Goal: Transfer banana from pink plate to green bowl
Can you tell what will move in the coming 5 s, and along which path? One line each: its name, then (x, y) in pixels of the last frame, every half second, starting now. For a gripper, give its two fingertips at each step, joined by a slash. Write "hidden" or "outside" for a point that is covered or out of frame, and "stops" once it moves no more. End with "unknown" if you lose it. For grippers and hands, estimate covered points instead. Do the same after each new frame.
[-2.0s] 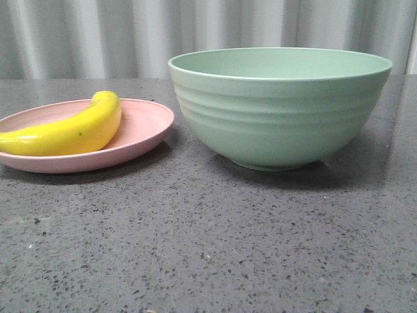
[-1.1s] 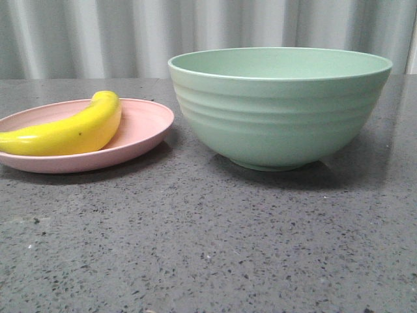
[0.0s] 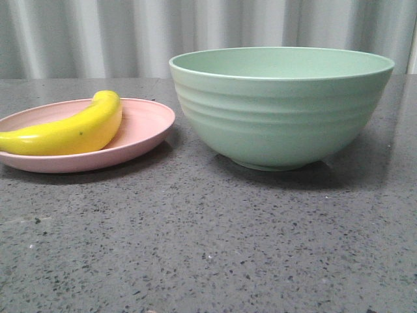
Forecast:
yellow banana: (68, 132) (68, 132) (68, 132) (68, 132) (65, 133) (66, 115) (95, 40) (156, 30) (168, 32) (180, 34) (230, 23)
left black gripper: outside outside outside (97, 121)/(53, 118) (95, 133)/(56, 124) (99, 122)/(63, 109) (140, 39)/(104, 27) (212, 25)/(177, 15) (227, 27)/(191, 16) (242, 28)/(205, 17) outside

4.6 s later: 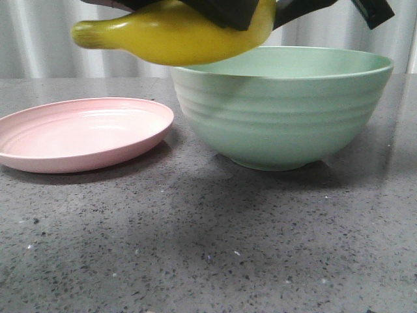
yellow banana: (182, 34) (241, 21) (279, 56) (276, 77) (267, 86) stops
right black gripper: (269, 29)/(372, 28) outside (274, 16)/(317, 23) (272, 14)/(308, 32) outside outside outside outside outside outside outside

